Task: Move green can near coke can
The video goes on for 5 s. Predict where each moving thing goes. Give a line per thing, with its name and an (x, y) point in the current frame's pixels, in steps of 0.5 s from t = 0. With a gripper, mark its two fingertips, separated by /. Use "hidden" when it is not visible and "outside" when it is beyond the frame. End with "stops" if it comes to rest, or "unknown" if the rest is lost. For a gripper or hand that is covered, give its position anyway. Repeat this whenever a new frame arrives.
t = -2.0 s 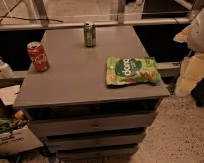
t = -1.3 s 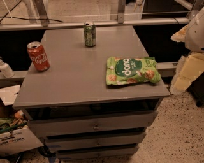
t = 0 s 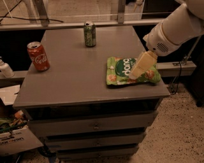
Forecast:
robot gripper: (132, 77)/(143, 38) (126, 77)/(142, 41) (114, 71)/(133, 38) (104, 64)/(123, 35) (98, 60)/(116, 33) (92, 56)/(109, 32) (91, 54)/(107, 32) (87, 49)/(104, 28) (83, 45)/(100, 25) (80, 44)/(95, 25) (79, 42)/(91, 26)

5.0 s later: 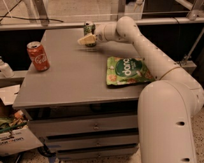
green can: (90, 34) (89, 33) (89, 32) (85, 33) (84, 33) (75, 39) (65, 46) (57, 52) (52, 56) (50, 56) (50, 56)
robot gripper: (79, 42)/(91, 26) (80, 38)/(85, 30) (81, 36)/(85, 28) (76, 36)/(81, 28) (75, 37)/(80, 28) (66, 43)/(72, 33) (56, 51)/(62, 41) (49, 57)/(54, 46) (43, 62)/(49, 50) (42, 63)/(48, 50) (42, 63)/(47, 51)

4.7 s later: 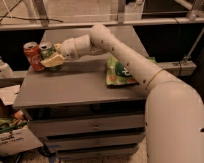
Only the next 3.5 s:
robot gripper: (42, 63)/(47, 51) (42, 63)/(47, 51) (42, 64)/(48, 50) (45, 65)/(50, 47) (52, 65)/(56, 39) (59, 62)/(63, 31) (67, 55)/(73, 24) (72, 50)/(80, 19)

